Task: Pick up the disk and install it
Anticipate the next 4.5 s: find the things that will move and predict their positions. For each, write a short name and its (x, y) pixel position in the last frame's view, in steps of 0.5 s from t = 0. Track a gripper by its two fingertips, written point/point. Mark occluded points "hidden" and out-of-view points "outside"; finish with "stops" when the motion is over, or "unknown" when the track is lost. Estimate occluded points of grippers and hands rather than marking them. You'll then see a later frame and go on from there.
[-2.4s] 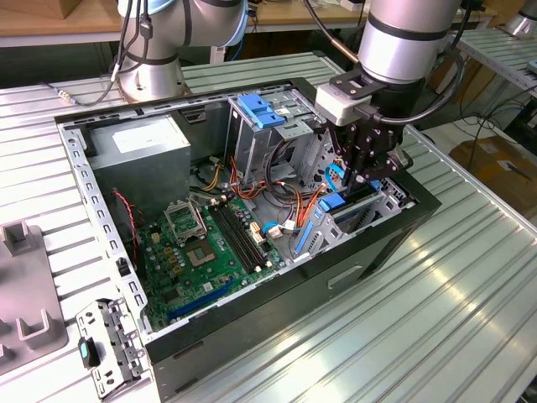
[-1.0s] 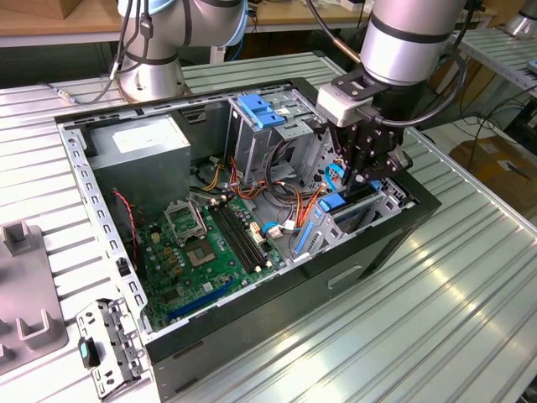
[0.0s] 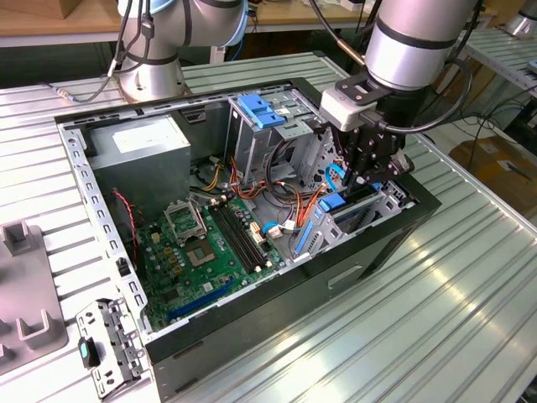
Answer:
gripper: (351, 182)/(354, 184) (352, 183)/(354, 186) (351, 184)/(354, 187) (351, 184)/(354, 187) (351, 184)/(354, 187) (351, 184)/(354, 187) (350, 181)/(356, 187) (354, 173)/(361, 180) (356, 171)/(362, 177) (359, 173)/(359, 174)

